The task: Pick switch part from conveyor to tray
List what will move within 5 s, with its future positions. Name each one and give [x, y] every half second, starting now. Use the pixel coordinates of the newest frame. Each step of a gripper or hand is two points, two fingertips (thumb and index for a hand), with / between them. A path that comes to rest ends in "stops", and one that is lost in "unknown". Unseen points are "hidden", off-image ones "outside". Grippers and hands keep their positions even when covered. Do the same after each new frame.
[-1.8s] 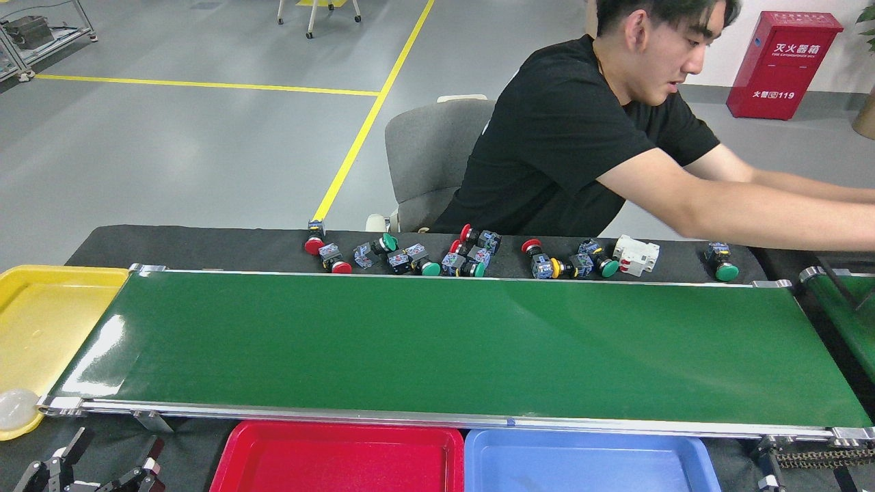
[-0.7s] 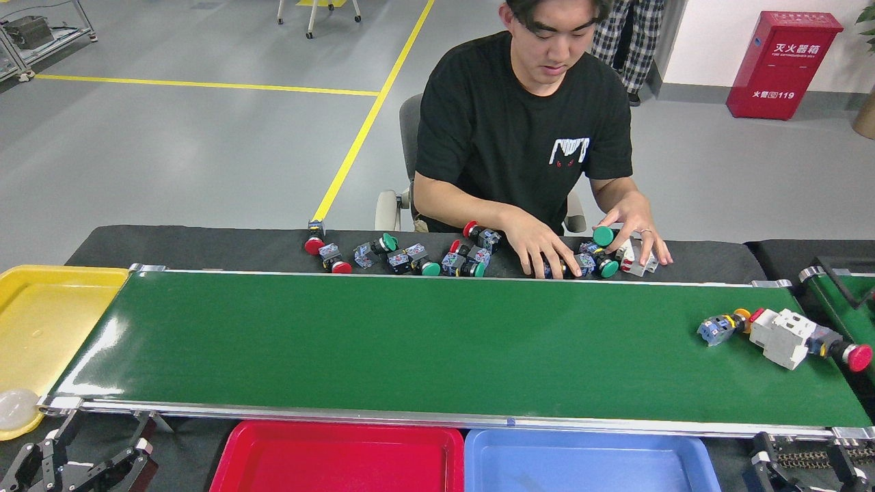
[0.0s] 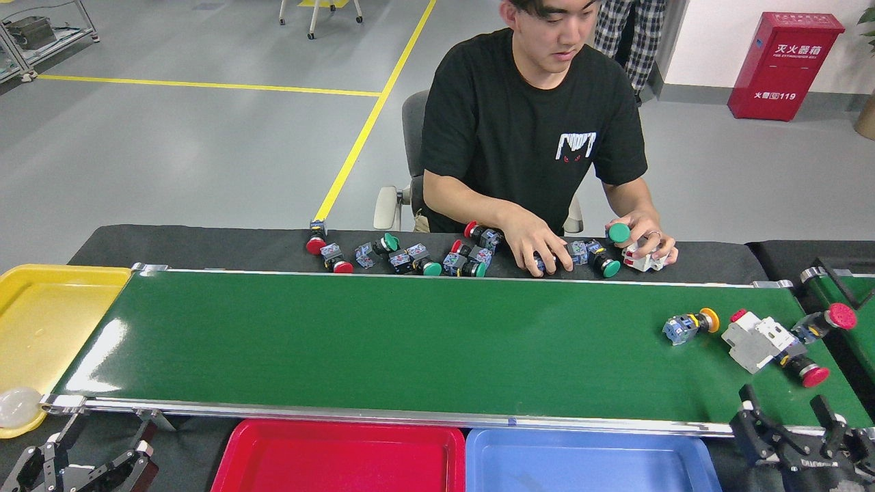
yellow push-button switch: [690, 325] [666, 325] [638, 325] [611, 323] [575, 320] [550, 320] [526, 319] [499, 318] [468, 316] [436, 316] [405, 316]
white circuit breaker: [756, 340] [730, 338] [698, 334] [680, 317] [609, 466] hidden hidden hidden hidden hidden hidden
red push-button switch: [800, 364] [765, 366] [734, 358] [708, 354] [676, 351] [650, 352] [624, 352] [589, 355] [487, 398] [379, 458] [354, 474]
red push-button switch: [824, 324] [793, 321] [763, 321] [734, 317] [696, 312] [670, 312] [645, 313] [617, 312] [585, 310] [552, 307] [520, 309]
red push-button switch: [540, 260] [583, 205] hidden hidden [870, 332] [825, 356] [786, 372] [755, 370] [720, 366] [685, 362] [650, 359]
yellow push-button switch: [569, 254] [596, 201] hidden hidden hidden hidden [801, 351] [775, 351] [740, 346] [705, 343] [671, 340]
green push-button switch: [621, 234] [726, 191] hidden hidden hidden hidden [848, 334] [806, 356] [769, 351] [734, 347] [700, 344]
white circuit breaker: [645, 253] [723, 224] hidden hidden hidden hidden hidden [847, 329] [810, 337] [776, 335] [742, 332]
green push-button switch: [602, 258] [602, 258] [602, 258] [602, 258] [591, 256] [563, 255] [559, 253] [650, 227] [778, 182] hidden hidden
green push-button switch: [477, 262] [480, 262] [480, 262] [480, 262] [471, 262] [474, 262] [482, 262] [535, 237] [728, 231] hidden hidden
red push-button switch: [454, 258] [458, 258] [458, 258] [458, 258] [448, 258] [450, 258] [461, 258] [517, 231] [722, 217] hidden hidden
red push-button switch: [483, 235] [487, 235] [487, 235] [487, 235] [476, 235] [479, 236] [488, 239] [536, 218] [733, 208] hidden hidden
hand on the left: [561, 249]/[570, 268] [598, 189]/[608, 216] [853, 297]/[864, 314] outside [651, 212]/[688, 213] [555, 219]/[558, 233] [495, 229]/[487, 254] [535, 211]/[552, 239] [733, 184]/[748, 220] [869, 246]/[874, 270] outside
hand on the right: [610, 225]/[626, 246] [703, 203]/[736, 183] outside outside outside outside [536, 243]/[543, 258] [634, 222]/[654, 228] [760, 174]/[807, 174] outside outside
robot's left gripper: [89, 419]/[153, 426] [90, 419]/[154, 426] [91, 419]/[155, 426] [91, 419]/[155, 426] [76, 423]/[141, 428] [113, 411]/[174, 424] [202, 373]/[254, 399] [289, 323]/[333, 357] [367, 304]/[406, 334] [377, 300]/[417, 326] [374, 311]/[410, 331]
robot's right gripper: [821, 392]/[754, 383] [771, 341]/[711, 337] [704, 341]/[702, 341] [684, 329]/[683, 329] [665, 429]/[615, 459] [729, 399]/[667, 392] [673, 353]/[616, 353] [602, 354]/[601, 354] [501, 383]/[471, 408] [454, 400]/[408, 447] [649, 385]/[587, 382]

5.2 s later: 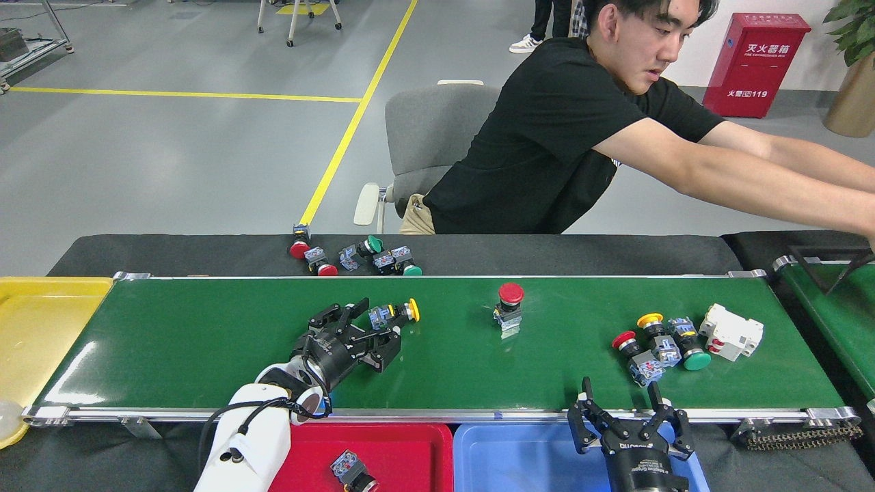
yellow push-button switch: [394, 316] [396, 324] [369, 461] [305, 466] [297, 472] [290, 473] [287, 474] [287, 474] [289, 473] [286, 474] [295, 470]
red push-button switch: [354, 474] [361, 472] [371, 470] [377, 469] [373, 470] [379, 475] [381, 477] [381, 477] [384, 476] [381, 477] [388, 474]
red push-button switch: [509, 310] [493, 309] [478, 307] [457, 306] [429, 305] [392, 306] [361, 305] [336, 305] [316, 304] [288, 305] [308, 318]
red push-button switch: [637, 358] [620, 361] [608, 359] [603, 358] [472, 388] [386, 455] [347, 485] [347, 485] [349, 483] [348, 484] [355, 481]
yellow push-button switch: [659, 339] [642, 343] [629, 346] [622, 340] [486, 358] [445, 445] [427, 484] [427, 484] [429, 482] [426, 482] [433, 482]
green push-button switch: [688, 344] [672, 348] [658, 337] [643, 325] [613, 324] [576, 320] [543, 317] [517, 317] [495, 316] [465, 316] [451, 314]
white circuit breaker: [730, 332] [717, 338] [703, 342] [682, 344] [654, 343] [616, 338] [582, 335] [556, 335] [533, 334] [502, 332] [487, 332]
green push-button switch: hidden [872, 329] [833, 366] [793, 381] [764, 378] [723, 372] [687, 368] [659, 367] [638, 364] [583, 358] [385, 457]
green push-button switch: hidden hidden hidden hidden [850, 389] [810, 388] [773, 384] [744, 382] [717, 381] [684, 379] [667, 384]
red push-button switch: hidden [870, 297] [867, 322] [810, 363] [780, 361] [739, 354] [703, 350] [676, 349] [650, 339] [619, 334] [604, 336]
red push-button switch: hidden hidden hidden [872, 329] [829, 348] [790, 347] [754, 343] [727, 342] [702, 342] [671, 341] [656, 344]
green push-button switch: [406, 260] [416, 260] [428, 260] [454, 257] [690, 194] hidden [861, 309] [826, 330] [794, 339] [761, 339] [748, 346]
green push-button switch: [387, 261] [397, 261] [408, 259] [439, 253] [686, 213] hidden hidden [861, 306] [863, 311] [846, 325] [814, 363]
green push-button switch: [360, 251] [371, 250] [382, 249] [399, 250] [394, 250] [383, 251] [379, 251] [632, 206] hidden hidden hidden
red push-button switch: [321, 261] [331, 259] [343, 257] [359, 256] [335, 230] [325, 234] [316, 234] [533, 221] hidden hidden hidden
red push-button switch: [301, 241] [312, 238] [322, 237] [342, 243] [328, 221] [316, 225] [304, 223] [512, 217] hidden hidden hidden
hand on the left: outside [566, 191]/[562, 206] [348, 224]/[301, 222] [368, 254]/[344, 261] [340, 221]/[318, 239] [330, 225]/[307, 244] [313, 216]/[296, 243] [531, 207]/[526, 232] outside outside [585, 176]/[580, 191]
hand on the right: outside [618, 184]/[633, 205] [420, 214]/[416, 247] [432, 242]/[433, 262] [679, 199]/[712, 174] [652, 192]/[702, 208] [428, 227]/[437, 251] [617, 193]/[644, 210] outside outside [599, 193]/[589, 206]
robot's left gripper: [379, 308]/[400, 319] [395, 318]/[397, 319] [347, 447]/outside [248, 405]/[294, 445] [92, 417]/[158, 418] [159, 395]/[218, 405] [263, 320]/[314, 331] [282, 316]/[330, 323] [279, 308]/[327, 313] [286, 304]/[309, 305] [328, 321]/[332, 322]
robot's right gripper: [651, 385]/[590, 381] [660, 378]/[600, 372] [657, 356]/[598, 350] [615, 350]/[613, 350] [492, 377]/[438, 401] [488, 387]/[433, 419] [667, 408]/[603, 405] [683, 386]/[621, 378] [643, 361]/[640, 361] [577, 347]/[576, 348] [438, 421]/[405, 478]

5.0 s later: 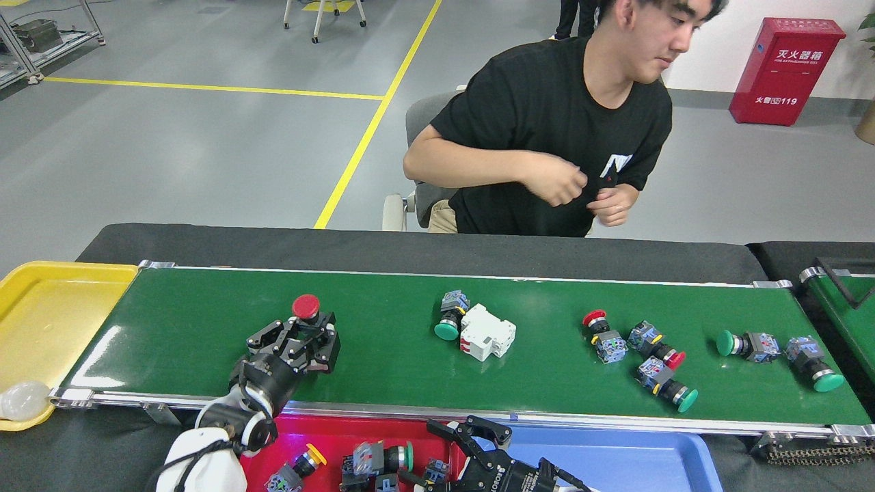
yellow push-button switch: [295, 470] [287, 474] [285, 470] [285, 469] [287, 468] [280, 470] [275, 470] [273, 469] [282, 467] stops
red push-button switch: [388, 474] [379, 476] [381, 476] [382, 475] [383, 475] [377, 477] [368, 479] [366, 479] [375, 477] stops
red push-button switch: [308, 318] [319, 482] hidden hidden hidden hidden hidden hidden hidden hidden hidden
green push-button switch: [451, 314] [418, 316] [393, 315] [366, 314] [345, 312] [312, 313] [283, 315] [275, 341] [299, 396] [326, 445] [337, 462]
white circuit breaker: [487, 332] [453, 333] [428, 333] [400, 332] [377, 331] [343, 330] [320, 324] [312, 318] [319, 317] [304, 317] [279, 316]
green push-button switch: [384, 458] [360, 467] [359, 466] [359, 466] [360, 465] [344, 465] [316, 463] [316, 462] [326, 458] stops
green push-button switch: [667, 384] [632, 383] [603, 383] [578, 375] [551, 371] [453, 425] [395, 486] [390, 486] [398, 485] stops
red push-button switch: [604, 336] [571, 335] [546, 335] [517, 335] [493, 333] [459, 332] [427, 331] [398, 330] [383, 328] [361, 328] [335, 327]
red push-button switch: [656, 344] [623, 343] [597, 344] [571, 340] [554, 333] [520, 330] [487, 329] [457, 329] [442, 328] [420, 328] [394, 327]
green push-button switch: [748, 346] [714, 343] [689, 343] [661, 343] [636, 342] [600, 339] [566, 336] [536, 336] [521, 337] [499, 337] [471, 336]
green push-button switch: [813, 364] [777, 358] [752, 360] [724, 360] [698, 360] [660, 354] [626, 352] [595, 349] [579, 352] [554, 357] [458, 429]
green push-button switch: hidden hidden [872, 312] [853, 330] [826, 336] [791, 338] [756, 335] [725, 333] [713, 340] [692, 342] [665, 341]
red push-button switch: hidden [863, 321] [824, 352] [788, 366] [763, 366] [724, 361] [690, 357] [658, 354] [642, 357] [619, 357] [591, 356]
red push-button switch: hidden hidden [831, 338] [818, 352] [791, 353] [752, 347] [717, 344] [686, 343] [671, 348] [650, 349] [622, 348]
hand on the left: [585, 176]/[580, 191] [392, 229]/[375, 235] [391, 220]/[372, 226] [385, 230]/[370, 236] [382, 233]/[367, 242] [378, 234]/[364, 245] [373, 235]/[360, 245] [372, 236]/[358, 245] [384, 234]/[370, 244] stops
hand on the right: [599, 193]/[589, 206] [550, 223]/[567, 234] [549, 218]/[566, 232] [551, 233]/[568, 239] [558, 239]/[570, 247] [551, 238]/[564, 247] [546, 237]/[558, 247] [542, 237]/[554, 247] [552, 239]/[563, 248] stops
robot's left gripper: [328, 322]/[332, 323] [306, 441]/[348, 487] [187, 418]/[241, 447] [149, 412]/[210, 429] [227, 341]/[280, 360] [248, 334]/[297, 348] [241, 322]/[291, 333] [257, 320]/[271, 322] [294, 350]/[299, 352] [293, 432]/[336, 478] [143, 427]/[204, 441]
robot's right gripper: [438, 421]/[405, 479] [658, 433]/[603, 435] [660, 402]/[597, 399] [624, 376]/[567, 378] [564, 355]/[563, 355] [449, 409]/[407, 460] [540, 399]/[489, 425] [648, 384]/[587, 378] [598, 349]/[581, 348] [561, 347]/[560, 347] [460, 400]/[417, 451]

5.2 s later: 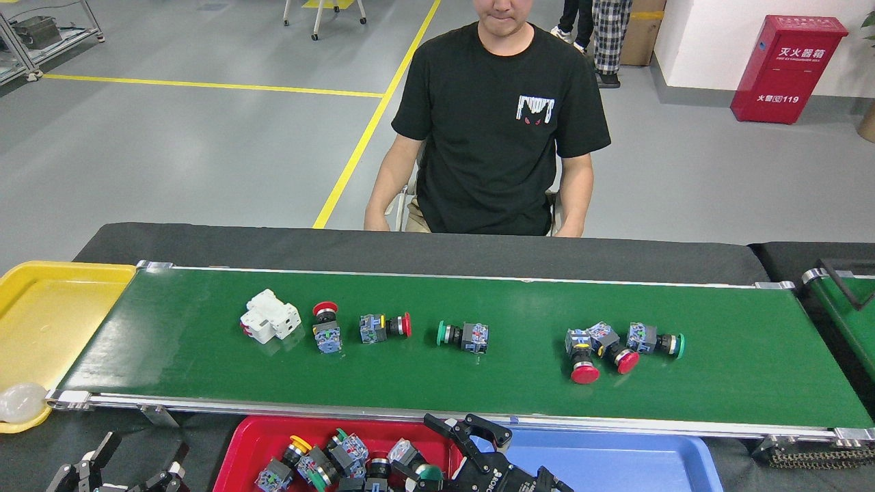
yellow push-button switch: [283, 465] [272, 469] stops
green push-button switch: [338, 462] [328, 464] [323, 465] [323, 464] [322, 464] [319, 466] [319, 469] stops
white circuit breaker: [271, 316] [232, 320] [201, 321] [184, 315] [183, 307] [189, 295] [236, 311] [398, 392] [494, 441] [539, 472] [540, 473]
red push-button switch: [325, 327] [289, 330] [256, 331] [232, 330] [221, 320] [219, 311] [215, 309] [186, 311] [158, 313] [130, 316] [108, 313]
red push-button switch: [386, 327] [348, 328] [316, 329] [289, 327] [263, 327] [248, 330] [240, 332] [213, 332] [183, 336] [153, 339] [131, 336]
green push-button switch: [462, 336] [424, 335] [392, 335] [365, 333] [336, 334] [311, 335] [290, 335] [262, 337] [234, 339] [207, 342] [182, 340]
green push-button switch: [656, 340] [615, 335] [582, 333] [553, 331] [524, 331] [495, 331] [471, 331] [444, 332] [415, 333] [388, 335] [364, 333]
red push-button switch: [581, 355] [542, 352] [508, 350] [479, 348] [444, 357] [394, 398] [353, 456] [360, 460] stops
red push-button switch: [612, 347] [573, 342] [538, 339] [501, 325] [467, 315] [440, 312] [416, 312] [390, 314] [362, 316] [335, 317] [312, 316]
hand on the left: [387, 234]/[373, 243] [377, 234]/[362, 245] [370, 235]/[355, 246] stops
hand on the right: [555, 239]/[566, 249] [543, 237]/[556, 247] [528, 194]/[537, 200] [489, 29]/[489, 16] [482, 19]/[485, 1] stops
robot's left gripper: [124, 438]/[186, 447] [138, 354]/[189, 371] [175, 326]/[221, 339] [160, 318]/[210, 325] [165, 321]/[206, 323] [187, 317]/[197, 317] [191, 291]/[197, 292] [388, 427]/[393, 434] [486, 435]/outside [271, 404]/[330, 422] [98, 444]/[169, 443]
robot's right gripper: [440, 414]/[399, 470] [622, 415]/[562, 417] [587, 361]/[529, 367] [504, 337]/[457, 348] [467, 339]/[465, 340] [387, 394]/[340, 445] [508, 356]/[454, 379] [733, 394]/[667, 384] [762, 418]/[695, 414] [760, 424]/[695, 425] [755, 425]/[691, 427]

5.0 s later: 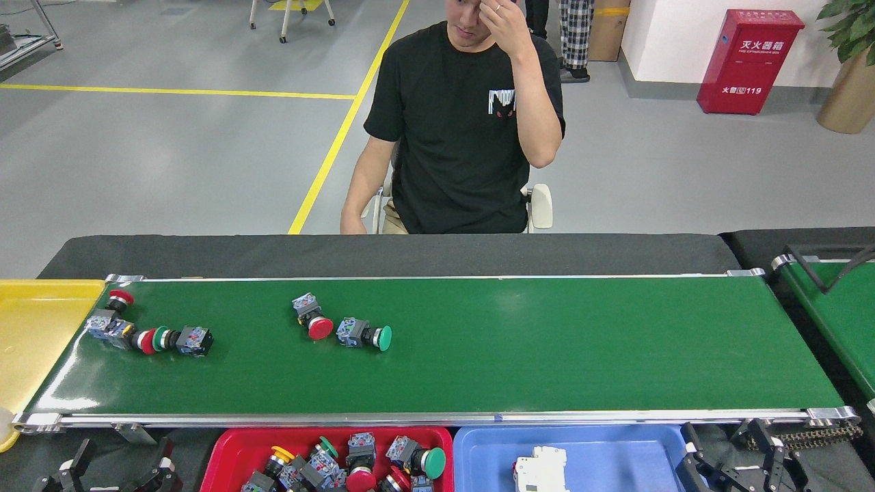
yellow push-button switch: [267, 471] [261, 474] [255, 478] [250, 480] [248, 481] [253, 478] [259, 474] [262, 471] [258, 474] [250, 477] [242, 481]
yellow push-button switch: [421, 491] [417, 491] [408, 491] [403, 491] [401, 491] [407, 491] [417, 491] [422, 491] [418, 491] [410, 491] [401, 491]
green push-button switch: [317, 474] [310, 476] [302, 477] [296, 479] [295, 479] [300, 480] [308, 481] [310, 481] [305, 482] [297, 484] [287, 487]
white circuit breaker: [540, 473] [534, 471] [526, 470] [521, 468] [519, 468] [526, 470] [536, 473] [540, 474] [535, 472] [528, 470] [518, 467]
green push-button switch: [313, 461] [306, 462] [301, 464] [296, 465] [294, 466] [300, 464] [310, 461] [316, 458] [310, 459] [302, 462] [293, 466]
red push-button switch: [108, 313] [72, 321] [22, 345] [10, 352] [7, 351] [18, 345] [36, 333] [46, 327] [36, 333] [19, 342] [1, 351]
red push-button switch: [131, 336] [93, 342] [48, 351] [13, 362] [3, 374] [8, 370] [24, 362] [33, 356] [25, 361] [12, 369] [0, 377]
green push-button switch: [182, 340] [147, 345] [108, 350] [88, 344] [133, 364] [240, 439] [279, 467] [280, 466] [275, 468] [267, 472] [257, 477]
green push-button switch: [416, 456] [410, 458] [401, 458] [396, 458] [395, 458] [401, 458] [411, 458] [416, 456] [410, 457] [402, 458] [392, 458]
green push-button switch: [364, 333] [329, 336] [290, 340] [255, 344] [224, 347] [205, 345] [193, 339] [174, 335] [138, 339] [95, 347] [54, 355]
red push-button switch: [361, 462] [354, 463] [347, 465] [341, 466] [339, 467] [346, 466] [356, 464] [361, 462] [355, 463] [347, 465] [338, 467]
red push-button switch: [312, 316] [277, 319] [239, 324] [203, 329] [173, 332] [156, 330] [146, 322] [130, 318] [93, 323] [52, 331] [30, 335]
hand on the left: [365, 236]/[350, 247] [358, 238]/[343, 249] [346, 240]/[331, 250] [338, 241]/[323, 252] [335, 241]/[320, 252] [343, 240]/[328, 251] [359, 237]/[343, 248] [366, 235]/[351, 246] [359, 237]/[344, 248] [348, 240]/[333, 250] [332, 242]/[317, 253]
hand on the right: [480, 14]/[483, 0] [469, 14]/[471, 0] [453, 12]/[456, 0] [441, 12]/[444, 0] [433, 50]/[436, 45] [441, 175]/[440, 186] [465, 228]/[460, 239] [472, 228]/[466, 239] [465, 228]/[459, 239] [453, 228]/[448, 239] [440, 230]/[435, 241]
robot's left gripper: [98, 444]/[169, 443] [98, 375]/[160, 374] [85, 365]/[144, 357] [91, 344]/[119, 337] [136, 354]/[142, 353] [253, 460]/outside [171, 441]/[226, 462] [100, 422]/[163, 423] [105, 361]/[164, 360] [84, 367]/[144, 358] [53, 360]/[92, 348]
robot's right gripper: [755, 425]/[691, 427] [753, 424]/[689, 428] [753, 430]/[689, 434] [747, 430]/[684, 435] [756, 438]/[693, 444] [757, 438]/[693, 443] [759, 437]/[695, 442] [766, 436]/[702, 440] [766, 437]/[701, 440] [761, 436]/[698, 441] [753, 438]/[691, 445]

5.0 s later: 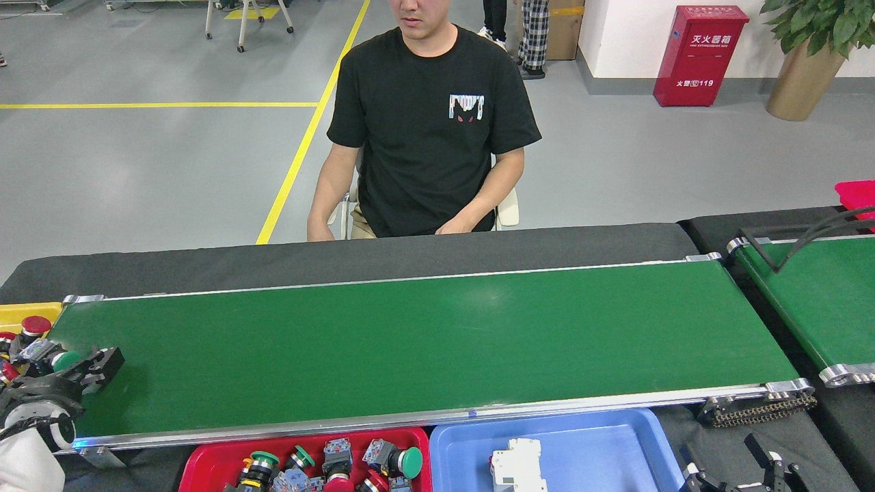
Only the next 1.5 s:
yellow push-button switch: [242, 481] [242, 481] [256, 474] [266, 470]
yellow push-button switch: [401, 491] [401, 491] [416, 491] [429, 491]
green push-button switch: [287, 487] [287, 487] [305, 483] [317, 483]
white circuit breaker: [518, 467] [518, 467] [533, 471] [547, 475]
green push-button switch: [293, 466] [293, 466] [309, 461] [324, 459]
red push-button switch: [1, 351] [1, 351] [32, 333] [57, 317]
red push-button switch: [0, 377] [0, 380] [24, 362] [45, 347]
green push-button switch: [257, 477] [257, 477] [272, 470] [284, 464]
green push-button switch: [392, 458] [392, 458] [409, 456] [423, 455]
green push-button switch: [52, 357] [86, 334] [239, 394] [325, 453]
red push-button switch: [338, 467] [338, 467] [354, 463] [369, 462]
red push-button switch: [30, 335] [29, 338] [59, 320] [86, 305]
hand on the left: [332, 242]/[317, 253] [332, 242]/[317, 253] [355, 238]/[340, 249] [375, 234]/[360, 245]
hand on the right: [440, 230]/[435, 241] [440, 230]/[435, 241] [463, 229]/[457, 240] [482, 228]/[476, 239]
robot's left gripper: [49, 364]/[97, 348] [88, 336]/[98, 333] [226, 398]/[262, 429] [268, 430]/[311, 474]
robot's right gripper: [753, 438]/[691, 445] [752, 441]/[690, 448] [756, 445]/[694, 451] [779, 442]/[715, 445]

